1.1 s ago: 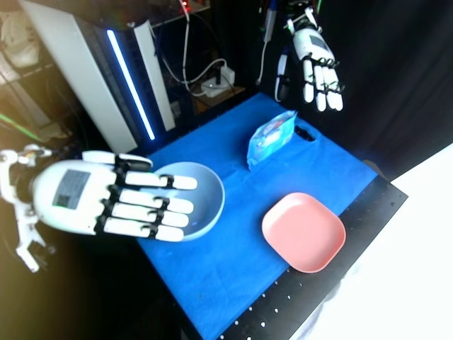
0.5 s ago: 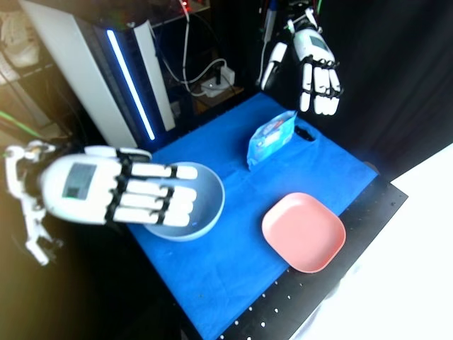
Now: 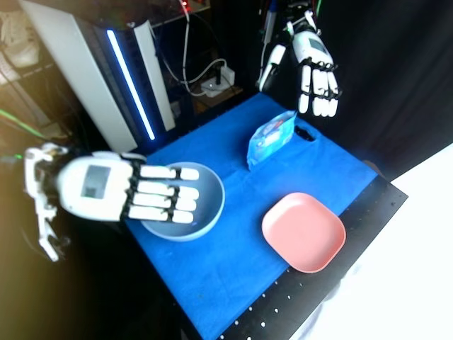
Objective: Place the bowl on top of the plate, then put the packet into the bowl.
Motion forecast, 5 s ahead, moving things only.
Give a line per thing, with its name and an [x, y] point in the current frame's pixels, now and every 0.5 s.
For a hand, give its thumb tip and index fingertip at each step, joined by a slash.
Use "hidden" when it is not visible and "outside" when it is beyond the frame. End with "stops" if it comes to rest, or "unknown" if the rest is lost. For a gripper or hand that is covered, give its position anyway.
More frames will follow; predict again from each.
light blue bowl: [183, 202] [178, 205] [180, 212] [189, 217] [232, 215] [284, 221] [306, 219] [313, 212] [316, 213] [318, 217] [318, 217]
left robot hand: [146, 160]/[198, 175] [146, 180]/[185, 203] [169, 171]/[187, 191] [188, 172]/[203, 185] [228, 170]/[242, 178] [280, 174]/[293, 180] [300, 171]/[318, 181] [299, 161]/[336, 173] [292, 160]/[349, 173] [268, 158]/[324, 173] [225, 132]/[286, 145]
right robot hand: [261, 90]/[302, 113] [260, 91]/[302, 114] [260, 92]/[302, 115] [261, 92]/[302, 115] [262, 93]/[303, 116] [261, 94]/[299, 120] [259, 95]/[294, 123] [258, 94]/[295, 122] [259, 93]/[297, 121] [258, 102]/[294, 130] [254, 123]/[286, 152]

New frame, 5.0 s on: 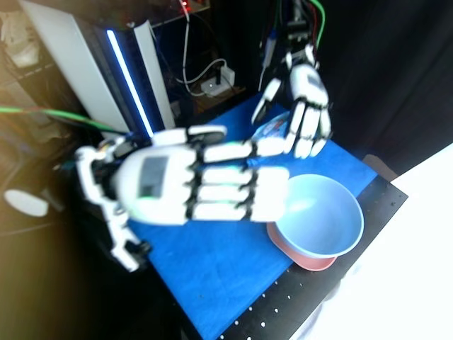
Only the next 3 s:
blue wipes packet: [271, 140] [288, 123] [301, 156] [313, 188] [326, 214] [334, 216] [333, 215]
left robot hand: [225, 132]/[286, 145] [219, 149]/[273, 154] [218, 152]/[271, 160] [218, 156]/[269, 165] [216, 158]/[266, 169] [199, 153]/[246, 168] [161, 144]/[197, 166]
right robot hand: [254, 123]/[286, 152] [280, 106]/[290, 135] [286, 135]/[310, 169] [292, 164]/[331, 203] [296, 180]/[350, 222] [291, 138]/[363, 167] [282, 90]/[357, 94]

